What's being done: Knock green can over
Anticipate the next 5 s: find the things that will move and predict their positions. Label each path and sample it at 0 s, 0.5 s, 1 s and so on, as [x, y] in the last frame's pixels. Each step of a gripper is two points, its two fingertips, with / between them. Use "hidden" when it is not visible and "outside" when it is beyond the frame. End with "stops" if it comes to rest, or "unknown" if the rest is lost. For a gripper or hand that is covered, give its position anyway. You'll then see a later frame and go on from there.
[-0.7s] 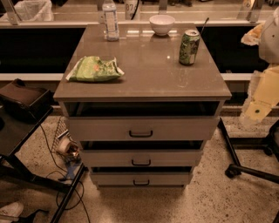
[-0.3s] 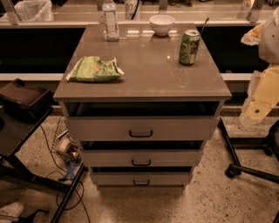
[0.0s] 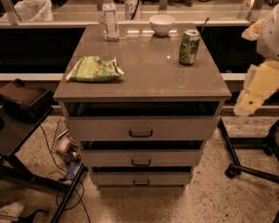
green can: [189, 47] [189, 47] [189, 47] [189, 47] [189, 47] [189, 47] [189, 47] [189, 47] [190, 47] [190, 46] [187, 42]
robot gripper: [240, 114]/[237, 106] [227, 89]/[228, 81] [214, 70]/[218, 63] [204, 58]/[210, 52] [202, 54]/[208, 48] [194, 51]/[201, 44] [186, 48]/[195, 41] [181, 45]/[190, 38] [180, 43]/[187, 38] [181, 42]/[187, 38] [178, 39]/[184, 34]

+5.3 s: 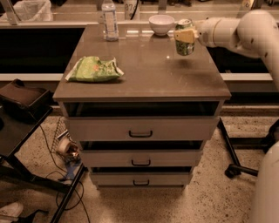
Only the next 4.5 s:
green can: [185, 37] [191, 37] [194, 45] [196, 56] [194, 63] stops
robot gripper: [175, 35]/[180, 30] [179, 37]/[183, 32] [181, 48]/[185, 42] [183, 62]/[186, 55] [180, 70]/[184, 61] [180, 70]/[185, 61] [180, 70]/[185, 61] [178, 75]/[185, 59] [176, 71]/[184, 54] [183, 49]/[190, 35]

